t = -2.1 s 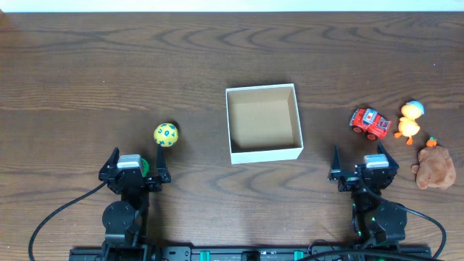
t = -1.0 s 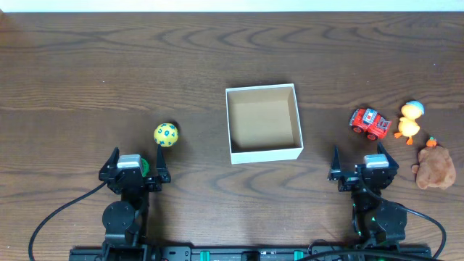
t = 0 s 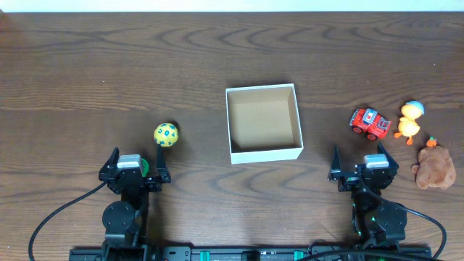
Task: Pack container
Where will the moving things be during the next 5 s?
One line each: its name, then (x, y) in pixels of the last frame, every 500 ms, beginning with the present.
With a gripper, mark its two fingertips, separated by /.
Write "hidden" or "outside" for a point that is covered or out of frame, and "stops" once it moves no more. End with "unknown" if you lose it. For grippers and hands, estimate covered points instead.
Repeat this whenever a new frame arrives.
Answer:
robot's left gripper: (118, 148)/(158, 146) (113, 149)/(152, 143) (97, 127)/(140, 118) stops
robot's right gripper: (335, 146)/(376, 144) (342, 138)/(382, 138) (358, 84)/(399, 84) (375, 95)/(414, 76) (376, 115)/(398, 84) (367, 128)/(382, 103) (366, 126)/(381, 102) (364, 125)/(379, 102) (362, 129)/(374, 111) (363, 125)/(372, 113) (365, 123)/(372, 113)

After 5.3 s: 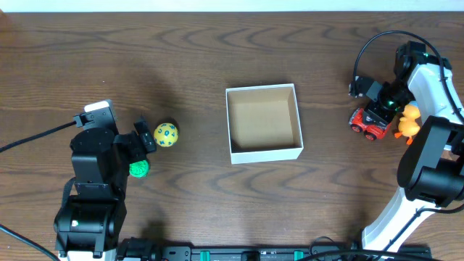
red toy fire truck: (369, 123) (363, 105) (305, 84) (281, 105) (275, 122) (282, 120) stops
brown plush capybara: (434, 166) (434, 166) (434, 166) (434, 166) (434, 166) (434, 166) (434, 166) (434, 166) (434, 166) (432, 167) (428, 141)
robot's right gripper: (365, 122)/(371, 113) (358, 103)/(368, 97) (297, 73)/(311, 68) (269, 103)/(283, 102) (269, 113)/(282, 113) (261, 109)/(294, 106) (368, 72)/(409, 87) (429, 133)/outside (415, 154)/(454, 165) (430, 163)/(444, 168) (435, 130)/(436, 130)

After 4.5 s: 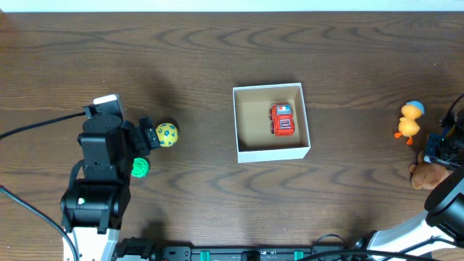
brown plush capybara: (432, 167) (428, 141) (343, 82) (261, 105) (255, 116) stops
yellow duck with blue cap: (410, 122) (410, 122) (410, 122) (410, 122) (410, 122) (410, 122) (410, 122) (410, 122) (407, 117) (392, 91) (300, 104)
robot's right gripper: (430, 163)/(444, 168) (435, 130)/(436, 130) (324, 72)/(326, 72) (262, 102)/(264, 102) (253, 113)/(261, 113) (243, 98)/(277, 99) (375, 77)/(412, 98) (403, 119)/(432, 143) (407, 131)/(410, 132) (397, 110)/(397, 110) (299, 100)/(299, 100)

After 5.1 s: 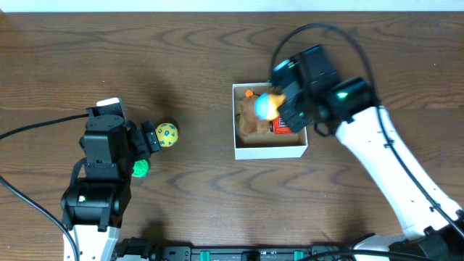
yellow duck with blue cap: (278, 108) (263, 131) (265, 146) (260, 149) stops
yellow ball with blue letters: (166, 135) (166, 135) (166, 135) (166, 135) (166, 135) (166, 135) (166, 136) (186, 122) (235, 98) (272, 137) (283, 148)
robot's left gripper: (105, 132)/(146, 123) (105, 132)/(146, 123) (105, 132)/(146, 123) (106, 130)/(147, 122) (112, 125)/(153, 118) (139, 119)/(174, 115) (159, 136)/(171, 134) (162, 120)/(172, 120) (245, 99)/(255, 103) (270, 127)/(291, 142) (210, 100)/(246, 113)
robot's right gripper: (287, 110)/(287, 110) (275, 135)/(275, 135) (270, 153)/(288, 127) (276, 122)/(302, 99) (369, 94)/(406, 106) (370, 101)/(403, 117) stops

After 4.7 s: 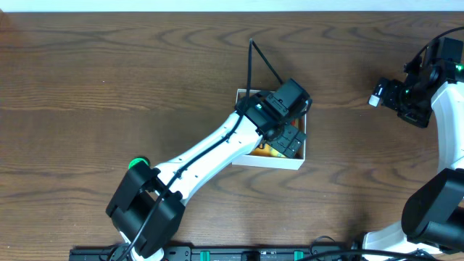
robot's left gripper: (265, 123)/(294, 145) (145, 96)/(185, 91) (109, 151)/(138, 129) (125, 173)/(152, 151) (124, 176)/(151, 154) (127, 178)/(149, 161) (131, 175)/(146, 163) (135, 145)/(149, 137) (224, 100)/(241, 104) (250, 131)/(267, 140) (224, 112)/(257, 126)

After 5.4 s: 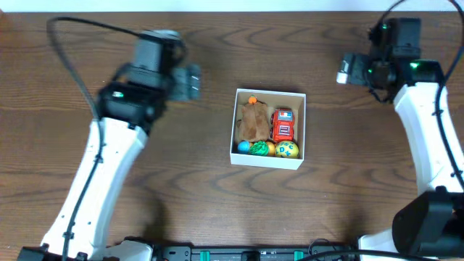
robot's left gripper: (148, 74)/(189, 75) (116, 83)/(157, 78) (110, 147)/(152, 142) (105, 155)/(148, 150) (105, 155)/(148, 150) (106, 155)/(149, 150) (106, 155)/(149, 150) (106, 155)/(149, 150) (110, 169)/(152, 164) (122, 153)/(160, 150) (121, 148)/(160, 146)
robot's right gripper: (341, 66)/(378, 71) (341, 64)/(381, 65) (358, 118)/(401, 126) (361, 152)/(403, 162) (354, 168)/(396, 177) (337, 146)/(380, 141) (334, 147)/(375, 143) stops

